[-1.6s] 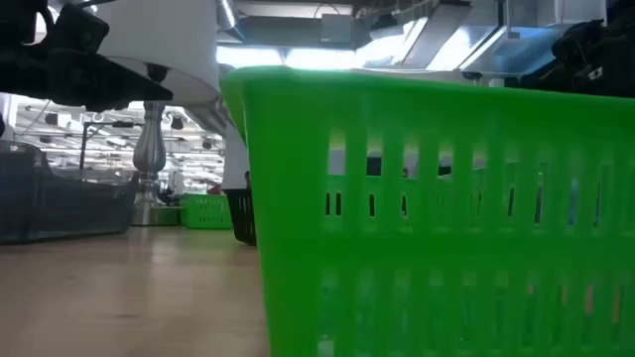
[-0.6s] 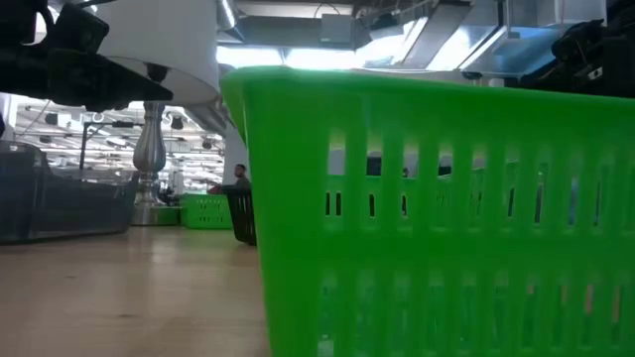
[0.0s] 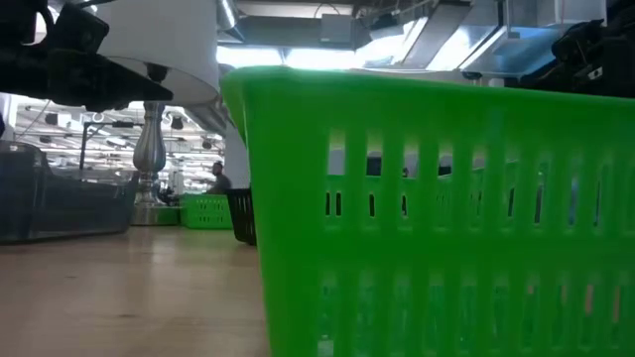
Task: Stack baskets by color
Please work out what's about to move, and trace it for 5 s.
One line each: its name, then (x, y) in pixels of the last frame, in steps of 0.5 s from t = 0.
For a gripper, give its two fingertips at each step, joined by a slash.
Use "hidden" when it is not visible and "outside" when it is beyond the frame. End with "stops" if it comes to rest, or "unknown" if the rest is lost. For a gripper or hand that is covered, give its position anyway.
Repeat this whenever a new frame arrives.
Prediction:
smoky gray translucent bin: (62, 195) (62, 195) (62, 195) (62, 195) (62, 195) (62, 195) (62, 195) (62, 195) (62, 195) (67, 195) (81, 192)
robot's left gripper: (171, 95)/(171, 95) (171, 94)/(171, 94) (172, 26)/(172, 26) (150, 45)/(150, 45) (149, 31)/(149, 31) (122, 55)/(128, 51) (112, 82)/(121, 80) (98, 127)/(106, 129) (96, 166)/(105, 168) (96, 182)/(105, 184) (86, 212)/(94, 216)

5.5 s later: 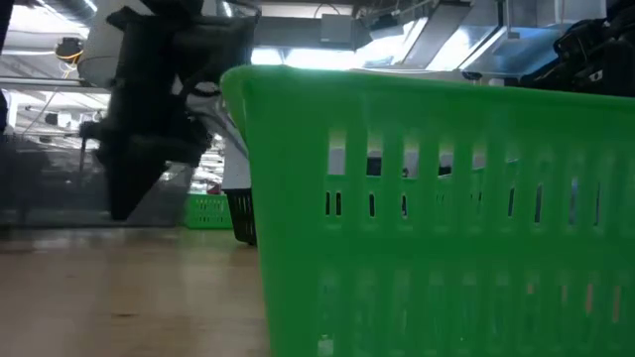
smoky gray translucent bin: (94, 190) (153, 191) (180, 199) (184, 204) stops
black slotted basket: (268, 216) (268, 216) (276, 216) (281, 215) stops
robot's left gripper: (125, 214)/(125, 214) (164, 208)/(164, 208) (183, 211)/(182, 211) (187, 208)/(181, 208) (239, 117)/(237, 116) (242, 25)/(241, 19) outside outside stops
robot's right gripper: (489, 97)/(488, 97) (489, 97)/(488, 97) (489, 97)/(488, 97) (490, 96)/(489, 96) (502, 59)/(501, 60) (468, 69)/(467, 70) (405, 59)/(405, 60) (373, 67)/(373, 68) (379, 85)/(374, 87) (373, 156)/(362, 154) (376, 194)/(365, 188)

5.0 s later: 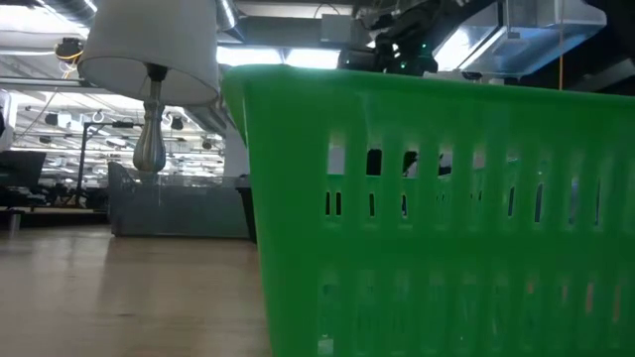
smoky gray translucent bin: (189, 204) (189, 204) (189, 204) (189, 204) (189, 204) (207, 204) (262, 204) (271, 204) (272, 204) (269, 204) (266, 203)
smoky gray translucent bin: hidden hidden hidden (259, 91) (225, 90) (227, 128) (260, 148) (272, 163) (272, 184) (268, 192) (265, 192)
robot's left gripper: outside outside outside outside outside outside outside outside outside outside (183, 0)/outside
robot's right gripper: (375, 195)/(364, 190) (366, 208)/(365, 207) (352, 158)/(351, 158) (309, 103)/(309, 103) (278, 95)/(278, 95) (291, 150)/(291, 150) (321, 164)/(320, 164) (332, 164)/(329, 164) (334, 164)/(325, 163) (331, 89)/(324, 89) (425, 62)/(416, 68)

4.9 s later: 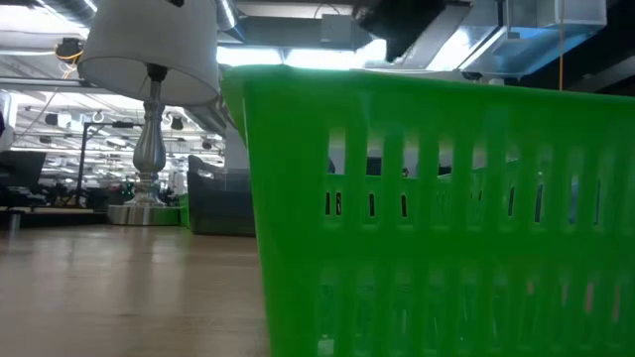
smoky gray translucent bin: hidden hidden hidden hidden hidden hidden (461, 164) (402, 103) (363, 97) (357, 97) (353, 94)
robot's left gripper: outside (183, 0)/outside (183, 0)/outside (183, 0)/outside (183, 0)/outside (183, 0)/outside (183, 0)/outside (183, 0)/outside outside outside outside
robot's right gripper: (399, 58)/(392, 62) (497, 98)/(484, 104) (516, 161)/(502, 163) (506, 168)/(492, 169) (509, 178)/(494, 179) (492, 215)/(479, 213) (451, 157)/(451, 157) (360, 48)/(360, 48) (328, 54)/(328, 54) (324, 54)/(324, 54) (323, 53)/(323, 53)

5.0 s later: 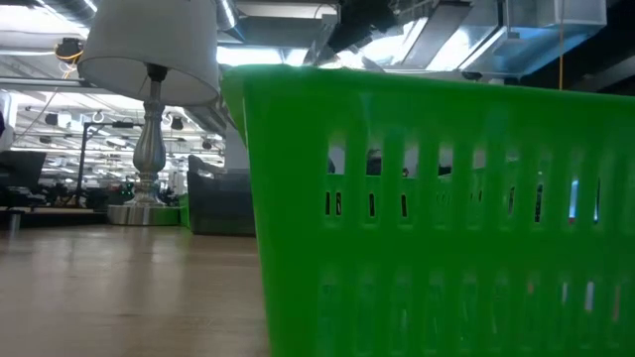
smoky gray translucent bin: (266, 203) (266, 203) (266, 203) (266, 203) (266, 203) (296, 203) hidden hidden hidden hidden hidden
smoky gray translucent bin: (265, 192) (265, 192) (265, 192) (265, 192) (265, 192) (295, 192) hidden hidden hidden hidden hidden
smoky gray translucent bin: (353, 94) (347, 93) (353, 103) (357, 113) (323, 77) (323, 120) (334, 117) (347, 103) (353, 125) (358, 143) (362, 161)
robot's left gripper: outside outside (277, 12)/(265, 21) (276, 15)/(266, 22) outside outside stops
robot's right gripper: (323, 53)/(323, 53) (332, 57)/(332, 57) (332, 61)/(332, 61) (322, 61)/(322, 61) (286, 14)/(286, 14) (276, 58)/(276, 58) (294, 51)/(294, 51) (308, 42)/(308, 42) (308, 72)/(308, 72) (316, 94)/(316, 94) (316, 95)/(309, 92)

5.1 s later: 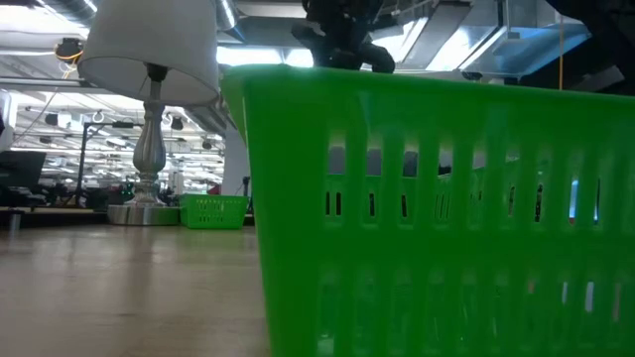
smoky gray translucent bin: (363, 165) (365, 176) stops
robot's left gripper: outside outside (196, 16)/(194, 4) outside outside outside outside outside outside outside outside
robot's right gripper: (314, 94)/(308, 91) (311, 45)/(307, 44) outside outside outside outside outside stops

